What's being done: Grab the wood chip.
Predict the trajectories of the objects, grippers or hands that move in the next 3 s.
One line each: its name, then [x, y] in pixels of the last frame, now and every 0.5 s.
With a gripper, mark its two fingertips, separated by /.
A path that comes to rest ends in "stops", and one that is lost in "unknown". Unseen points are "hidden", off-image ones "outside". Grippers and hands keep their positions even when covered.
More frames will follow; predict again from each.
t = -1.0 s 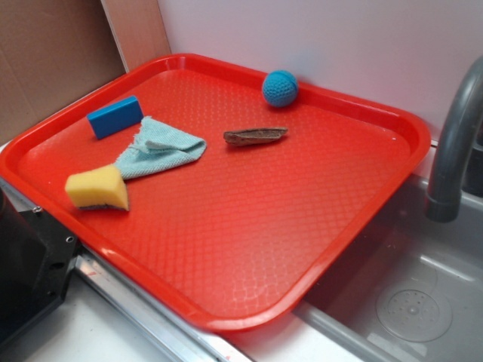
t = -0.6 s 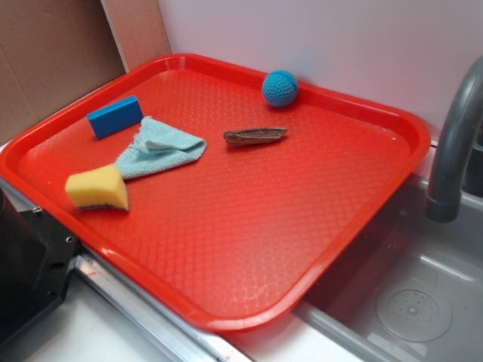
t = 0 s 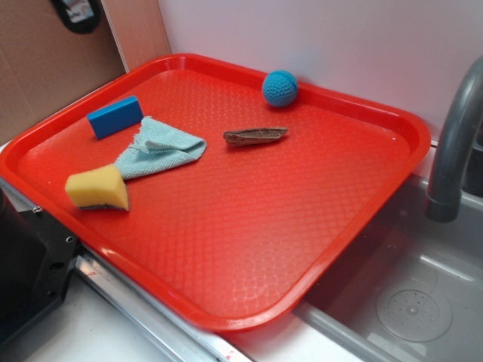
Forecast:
brown wood chip: [255, 136] [255, 136] [255, 136] [255, 136] [255, 136] [238, 117] [195, 78]
robot's right gripper: outside/[89, 12] [151, 25]/[178, 55] [222, 88]/[249, 120] [230, 122]/[254, 150] [235, 129]/[252, 148] [224, 126]/[236, 140] [184, 71]/[198, 83]

